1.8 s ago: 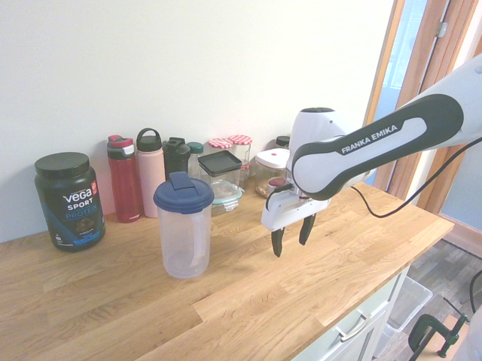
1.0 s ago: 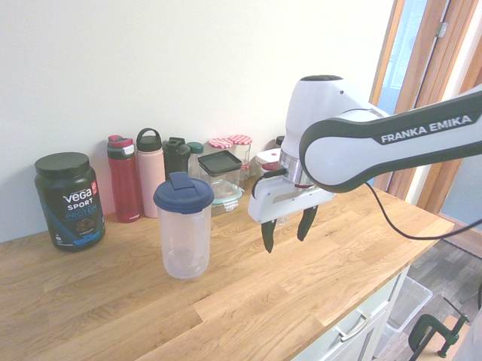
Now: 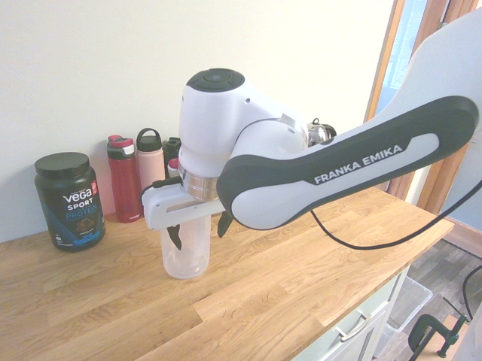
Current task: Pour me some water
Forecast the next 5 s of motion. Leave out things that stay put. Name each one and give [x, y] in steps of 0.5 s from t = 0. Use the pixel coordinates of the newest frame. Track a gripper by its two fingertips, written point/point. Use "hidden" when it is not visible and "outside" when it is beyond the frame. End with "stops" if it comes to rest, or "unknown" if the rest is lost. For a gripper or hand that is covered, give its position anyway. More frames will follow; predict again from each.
clear pitcher with blue lid: [185, 225] [185, 225] [185, 225] [185, 225] [178, 226] [188, 221] [263, 194] [334, 197] [375, 189] [350, 180] [340, 177]
robot gripper: [180, 250]/[220, 237] [180, 246]/[217, 235] [182, 244]/[213, 234] [187, 243]/[207, 237] [190, 242]/[203, 238] [203, 233]/[215, 229] [287, 200]/[294, 196] [361, 201]/[364, 197] [400, 192]/[401, 188] [368, 176]/[371, 172] [355, 164]/[358, 160]

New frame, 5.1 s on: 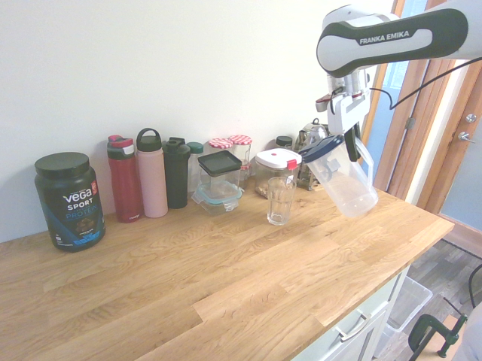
clear pitcher with blue lid: [340, 176] [335, 179] [331, 182] [332, 184] [358, 183] [348, 177] [347, 180] [347, 188] [312, 206] [261, 222] [220, 220]
robot gripper: [354, 161]/[357, 157] [347, 164]/[350, 160] [339, 168]/[343, 163] [340, 171]/[344, 166] [373, 173]/[378, 169] [364, 175]/[371, 172] [359, 184]/[367, 181] [361, 193]/[369, 190] [326, 214]/[336, 211] [271, 235]/[283, 230] [225, 233]/[239, 230]

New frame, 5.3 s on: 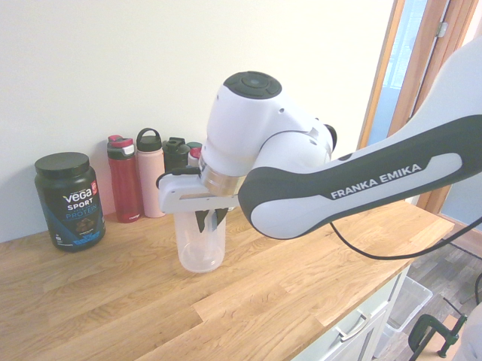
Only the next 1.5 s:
clear pitcher with blue lid: [199, 219] [183, 224] stops
robot gripper: [201, 232]/[215, 229] [182, 239]/[196, 236] [181, 244]/[200, 241] [179, 256]/[206, 250]

